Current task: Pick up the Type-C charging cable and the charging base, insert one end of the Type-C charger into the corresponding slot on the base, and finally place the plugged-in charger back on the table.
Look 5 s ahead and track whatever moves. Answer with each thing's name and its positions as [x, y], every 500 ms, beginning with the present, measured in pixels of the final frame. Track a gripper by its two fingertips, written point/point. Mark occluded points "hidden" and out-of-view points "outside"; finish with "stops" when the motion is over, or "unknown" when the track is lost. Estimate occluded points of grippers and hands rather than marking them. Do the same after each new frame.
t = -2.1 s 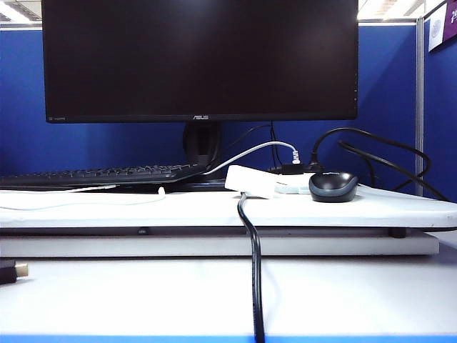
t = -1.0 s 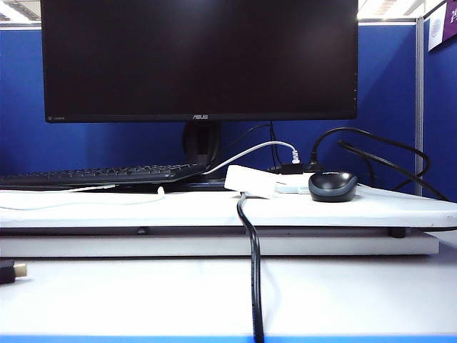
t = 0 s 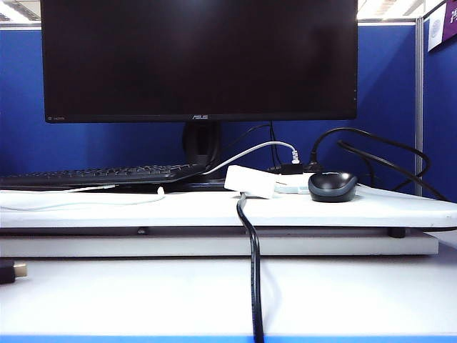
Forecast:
white charger base: [251, 182] [251, 182] [251, 182] [251, 182] [251, 183] [251, 182] [254, 173] [262, 131] [269, 52] [273, 17] [275, 4]
robot's left gripper: outside outside outside outside outside outside outside [9, 8]/[10, 7] [128, 93]/[129, 93] [158, 121]/[159, 121] [166, 153]/[179, 144]
robot's right gripper: outside outside [230, 122]/[251, 124] [236, 172]/[252, 160] [247, 199]/[262, 184] [244, 194]/[259, 180] [239, 197]/[254, 185] [250, 132]/[262, 124] [261, 44]/[275, 38] [262, 14]/[276, 11] outside

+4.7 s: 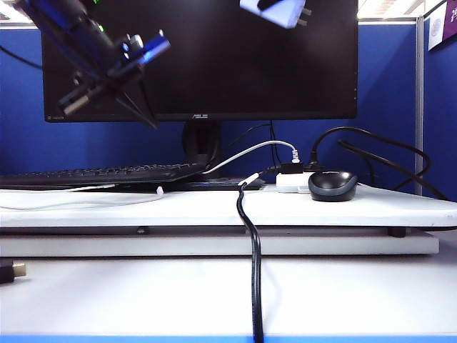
white charger base: [273, 6] [275, 3] [275, 3] [275, 2] [276, 2] [278, 2] [285, 1] hidden hidden hidden hidden
white Type-C charging cable: [75, 202] [75, 202] [75, 202] [75, 202] [75, 202] [75, 202] [77, 202] [109, 180] [138, 160] [131, 160] [121, 155]
robot's left gripper: [164, 131]/[164, 131] [161, 167]/[193, 144] [163, 181]/[192, 166] [159, 193]/[189, 178] [161, 200]/[190, 186] [161, 200]/[186, 188] [176, 200]/[178, 199] [217, 165]/[218, 164] outside outside outside
robot's right gripper: [263, 2]/outside [264, 0]/outside outside outside outside outside outside outside outside outside outside

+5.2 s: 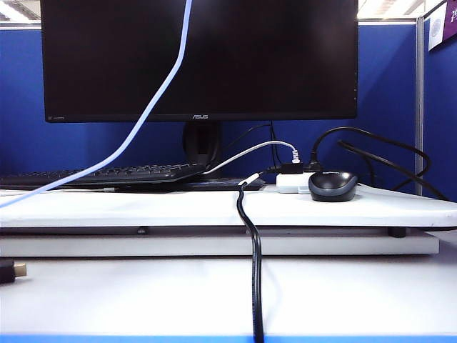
white Type-C charging cable: [118, 152] [116, 149] [108, 142] [106, 143] [105, 144] [105, 144] [104, 144] [101, 144] [100, 146] [99, 146] [102, 150]

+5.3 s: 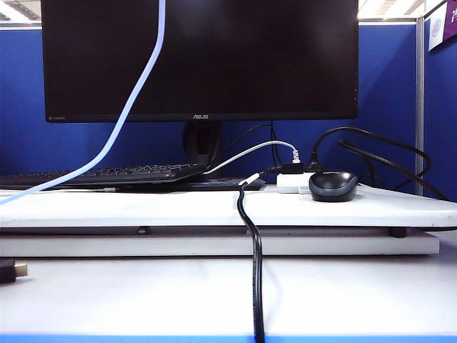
white charger base: hidden hidden hidden hidden hidden hidden hidden [231, 29] [226, 28] [211, 92] [194, 165]
white Type-C charging cable: [104, 152] [107, 154] [118, 162] [126, 168] [126, 171] [124, 180] [104, 183] [112, 178] [122, 171] [129, 189] [136, 208]
robot's right gripper: outside outside outside outside outside outside [240, 13]/[246, 19] [215, 25]/[237, 40] [208, 23]/[230, 35] [197, 84]/[220, 92] [170, 173]/[195, 175]

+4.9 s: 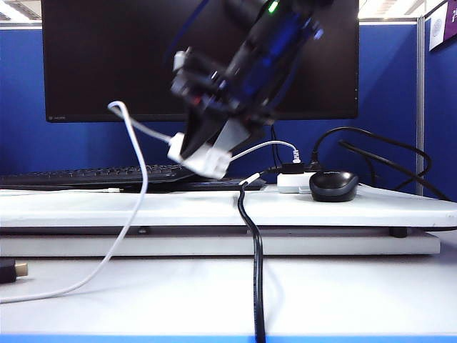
white charger base: [199, 156] [189, 179] [186, 189] stops
white Type-C charging cable: [136, 207] [135, 212] [134, 217] stops
robot's right gripper: [178, 163]/[203, 166] [163, 188]/[194, 187] [157, 126]/[194, 130] outside outside outside outside outside stops

